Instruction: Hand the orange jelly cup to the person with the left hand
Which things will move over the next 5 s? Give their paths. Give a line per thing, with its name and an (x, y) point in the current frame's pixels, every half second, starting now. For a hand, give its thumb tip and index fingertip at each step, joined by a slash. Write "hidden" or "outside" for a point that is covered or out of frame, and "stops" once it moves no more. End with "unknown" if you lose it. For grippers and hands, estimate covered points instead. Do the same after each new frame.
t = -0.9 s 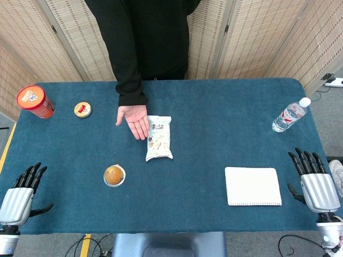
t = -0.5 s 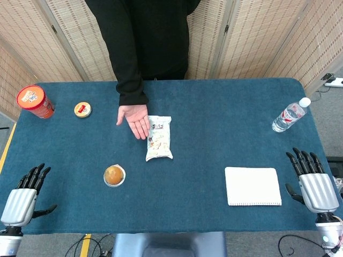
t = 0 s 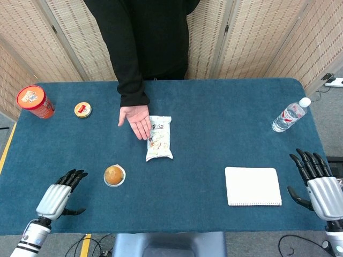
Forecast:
orange jelly cup: (114, 176) (114, 176) (114, 176) (114, 176) (115, 177) (117, 179) (137, 166) (144, 142) (138, 131) (135, 131) (133, 130)
left robot hand: (85, 209)/(87, 173) (100, 197)/(106, 167) (109, 190)/(117, 164) (113, 186)/(119, 165) (115, 186)/(118, 165) (118, 191)/(120, 168) (137, 178)/(141, 154) (143, 154)/(149, 131) (136, 143)/(145, 118) (130, 155)/(141, 120) (93, 171)/(96, 131)
right robot hand: (288, 187)/(290, 155) (294, 190)/(297, 157) (298, 191)/(303, 158) (303, 188)/(310, 155) (300, 188)/(307, 155) (295, 192)/(298, 159) (298, 195)/(302, 161) (301, 188)/(308, 155) (301, 184)/(308, 151) (298, 188)/(301, 155) (293, 188)/(294, 156)
person's hand: (119, 126)/(140, 139) (120, 127)/(142, 140) (121, 130)/(142, 142) (120, 132)/(140, 144) (118, 133)/(139, 146) (116, 133)/(136, 147) (115, 135)/(136, 149) (117, 136)/(138, 149) (119, 135)/(140, 148) (118, 133)/(136, 147) (119, 132)/(135, 145)

